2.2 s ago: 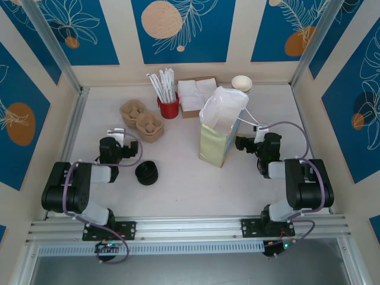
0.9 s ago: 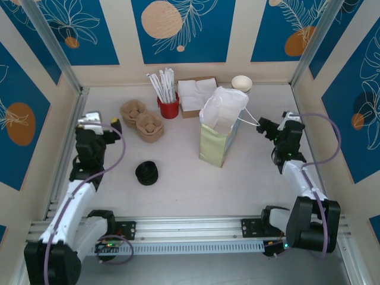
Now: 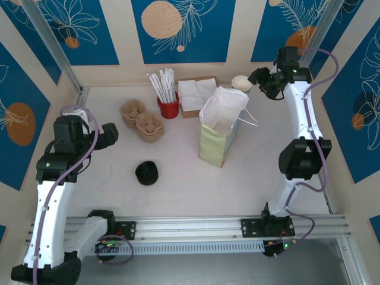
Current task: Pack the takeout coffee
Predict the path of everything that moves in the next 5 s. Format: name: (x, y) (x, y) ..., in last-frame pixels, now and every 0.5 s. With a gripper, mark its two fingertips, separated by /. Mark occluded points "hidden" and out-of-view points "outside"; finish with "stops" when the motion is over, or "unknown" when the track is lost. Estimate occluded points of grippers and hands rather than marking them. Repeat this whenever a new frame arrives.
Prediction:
green paper cup: (241, 87) (240, 87) (240, 87) (249, 79) (264, 66) (278, 70) (280, 107) (262, 144) (237, 167) (219, 171) (202, 171)
robot's left gripper: (87, 136)/(112, 128) (91, 136)/(115, 129) (92, 137)/(115, 129) (92, 137)/(115, 129) (89, 133)/(113, 125) (89, 134)/(113, 127) (89, 136)/(113, 129) (95, 143)/(118, 136) (104, 150)/(123, 142) (111, 158)/(129, 150) (117, 168)/(132, 159)
robot's right gripper: (252, 81)/(262, 90) (249, 85)/(256, 90) (249, 85)/(253, 87) (251, 83)/(251, 83) (264, 68)/(264, 68) (296, 70)/(296, 70) (296, 112)/(296, 112) (280, 152)/(280, 152) (252, 169)/(252, 169) (223, 177)/(223, 177) (201, 170)/(201, 170)

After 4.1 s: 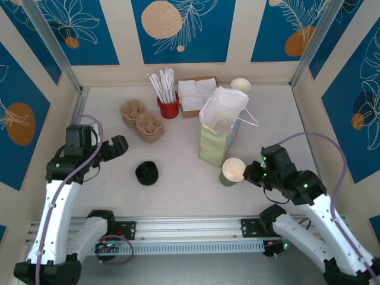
green paper cup: (232, 172) (215, 171) (199, 170) (182, 170) (180, 169) stops
black cup lid: (146, 170) (146, 170) (146, 170) (146, 170) (146, 170) (146, 170) (146, 170) (147, 169) (148, 165) (148, 161) (150, 156)
robot's left gripper: (105, 151)/(124, 143) (113, 161)/(130, 152) (117, 169)/(132, 160) (120, 171)/(134, 164) (127, 175)/(140, 169) (133, 174)/(141, 170) (134, 174)/(140, 172) (136, 174)/(140, 172) (136, 174)/(139, 173) (134, 169)/(137, 168) (137, 160)/(140, 159)
robot's right gripper: (246, 172)/(246, 172) (217, 176)/(217, 176) (199, 170)/(199, 170) (194, 166)/(194, 166) (189, 163)/(192, 164) (185, 160)/(193, 162) (186, 159)/(195, 161) (188, 158)/(197, 160) (188, 158)/(197, 160) (182, 156)/(190, 158) (169, 155)/(178, 157)

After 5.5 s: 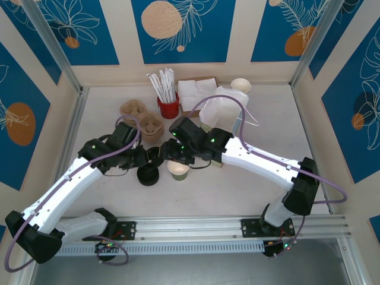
black cup lid: (153, 157) (157, 157) (159, 157) (159, 154) (162, 154) (171, 158) (184, 161) (187, 162) stops
robot's left gripper: (141, 159)/(145, 159) (146, 159)/(150, 159) (148, 160)/(151, 159) (148, 158)/(151, 157) (148, 156)/(155, 154) (145, 142)/(157, 149) (170, 157)/(173, 177) (180, 158)/(181, 172) (180, 159)/(180, 173) (179, 160)/(179, 172) (181, 165)/(180, 170)
robot's right gripper: (163, 155)/(173, 157) (161, 155)/(170, 157) (163, 155)/(173, 158) (163, 156)/(172, 158) (169, 156)/(171, 156) (179, 158)/(181, 159) (191, 164)/(194, 165) (195, 165)/(197, 166) stops

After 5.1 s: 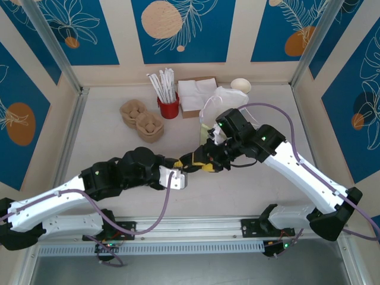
black cup lid: (190, 163) (182, 154) (176, 152) (172, 154) (170, 158) (173, 160) (176, 162) stops
robot's left gripper: (181, 164)/(181, 169) (172, 157)/(173, 159) (166, 154)/(167, 155) (163, 158)/(164, 158) (163, 161)/(164, 160) (166, 162)/(167, 162) (167, 164)/(169, 163) (167, 167)/(170, 165) (167, 168)/(171, 165) (166, 170)/(170, 168) (164, 166)/(171, 163)
robot's right gripper: (193, 163)/(199, 167) (197, 155)/(208, 161) (197, 170)/(207, 173) (196, 174)/(206, 176) (191, 172)/(200, 173) (189, 170)/(198, 172) (186, 169)/(196, 172) (186, 167)/(196, 170) (183, 164)/(194, 168) stops

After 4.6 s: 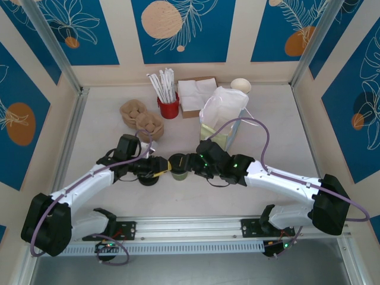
robot's left gripper: (166, 170)/(171, 168) (163, 165)/(170, 162) (165, 161)/(173, 159) (166, 162)/(174, 160) (168, 162)/(174, 160) (169, 163)/(174, 162) (169, 163)/(174, 162) (169, 163)/(173, 162) (169, 164)/(174, 163) (167, 166)/(172, 165) (163, 166)/(171, 164)

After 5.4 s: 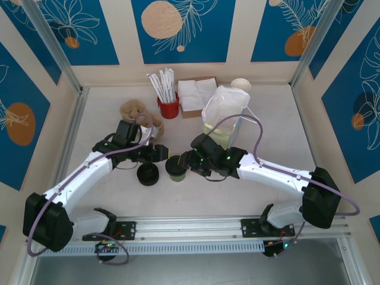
brown pulp cup carrier: (141, 118) (141, 118) (141, 118) (141, 118) (141, 118) (141, 118) (141, 117) (142, 116) (143, 110) (147, 93) (170, 91)
robot's left gripper: (162, 157)/(170, 156) (154, 145)/(163, 143) (139, 133)/(151, 130) (132, 133)/(143, 127) (134, 135)/(143, 129) (137, 132)/(144, 127) (140, 131)/(146, 127) (143, 127)/(145, 125) (144, 120)/(145, 120) (141, 102)/(141, 102) (155, 100)/(155, 100)
robot's right gripper: (182, 162)/(192, 167) (181, 156)/(191, 159) (201, 137)/(210, 139) (233, 128)/(239, 132) (235, 134)/(240, 139) (236, 133)/(241, 139) (236, 134)/(241, 140) (236, 133)/(240, 139) (236, 130)/(240, 136) (236, 126)/(240, 131) (228, 126)/(231, 128)

